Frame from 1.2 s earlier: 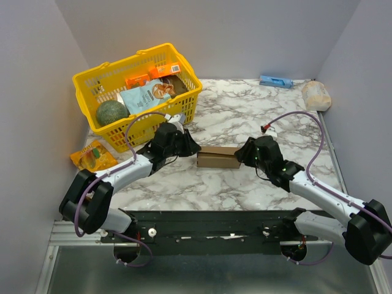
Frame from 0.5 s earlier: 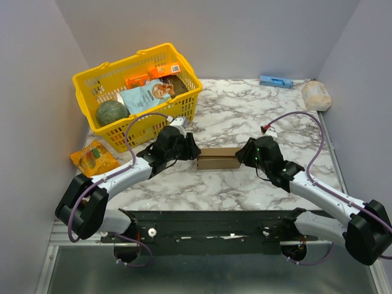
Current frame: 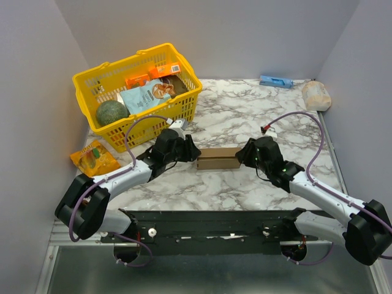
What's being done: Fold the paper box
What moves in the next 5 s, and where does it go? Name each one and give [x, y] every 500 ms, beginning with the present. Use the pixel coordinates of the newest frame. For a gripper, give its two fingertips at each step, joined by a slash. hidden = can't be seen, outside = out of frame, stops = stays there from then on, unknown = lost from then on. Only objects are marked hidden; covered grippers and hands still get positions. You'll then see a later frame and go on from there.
brown cardboard box: [219, 159] [219, 159] [219, 158] [219, 158] [218, 158] [218, 159] [219, 159] [223, 162] [225, 166] [226, 168] [232, 156]
robot's left gripper: [194, 152]/[200, 152] [197, 154]/[199, 154] [197, 154]/[199, 154] [197, 154]/[199, 154] [191, 153]/[200, 154] [189, 157]/[199, 158] [195, 158]/[202, 159] [199, 162]/[206, 165] [197, 174]/[212, 182] [199, 175]/[214, 182] [212, 164]/[226, 169]
robot's right gripper: [238, 153]/[243, 155] [237, 153]/[248, 155] [241, 151]/[250, 153] [242, 156]/[246, 157] [241, 154]/[244, 155] [241, 155]/[243, 155] [241, 154]/[244, 155] [243, 155]/[246, 156] [244, 162]/[257, 166] [235, 174]/[246, 180] [228, 161]/[239, 168]

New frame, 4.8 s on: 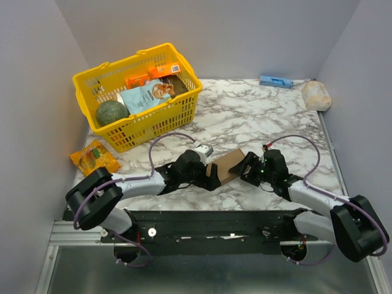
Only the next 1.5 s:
brown cardboard box: [227, 168] [236, 148] [238, 140] [238, 140]
robot's left gripper: [207, 176]/[221, 183] [215, 139]/[229, 143] [191, 118]/[208, 124] [174, 112]/[194, 118]
robot's right gripper: [230, 170]/[240, 177] [231, 146]/[242, 153] [250, 127]/[266, 128] [264, 126]/[284, 124]

